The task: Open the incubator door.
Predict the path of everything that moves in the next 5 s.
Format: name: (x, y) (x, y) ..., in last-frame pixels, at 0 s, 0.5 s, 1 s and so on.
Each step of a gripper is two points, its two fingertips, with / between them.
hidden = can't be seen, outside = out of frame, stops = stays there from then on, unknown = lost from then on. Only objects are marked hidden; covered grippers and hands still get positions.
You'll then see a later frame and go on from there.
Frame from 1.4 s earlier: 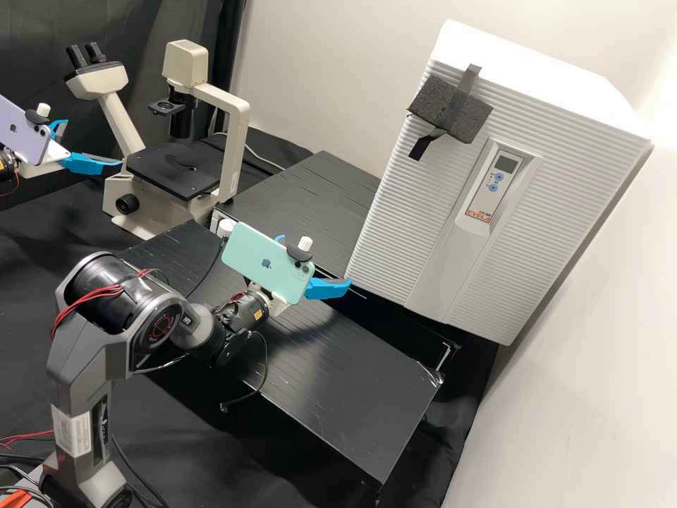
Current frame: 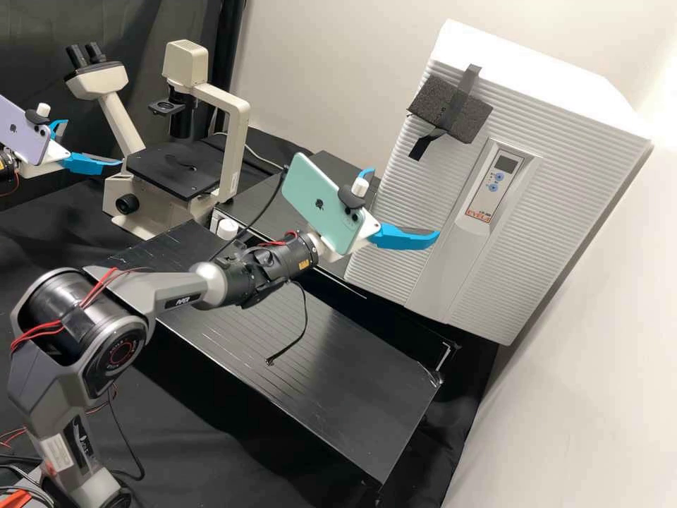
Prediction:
robot's right gripper: (432, 241)/(361, 171) (411, 200)/(336, 142) (419, 215)/(350, 154) (430, 228)/(364, 163) (423, 210)/(386, 175) (422, 211)/(385, 176) (419, 211)/(381, 176) (416, 209)/(377, 176) (415, 209)/(376, 175) (417, 213)/(377, 179) (413, 232)/(371, 193)

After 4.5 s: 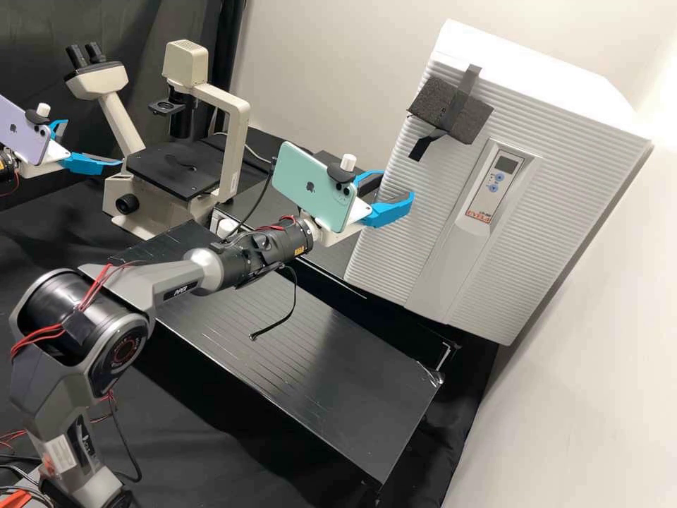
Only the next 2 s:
white ribbed incubator door: (486, 204) (486, 211) (489, 220) (501, 235) (526, 265)
robot's right gripper: (417, 213)/(377, 179) (413, 232)/(371, 193) (426, 279)/(360, 189) (421, 327)/(385, 222) (395, 294)/(346, 189)

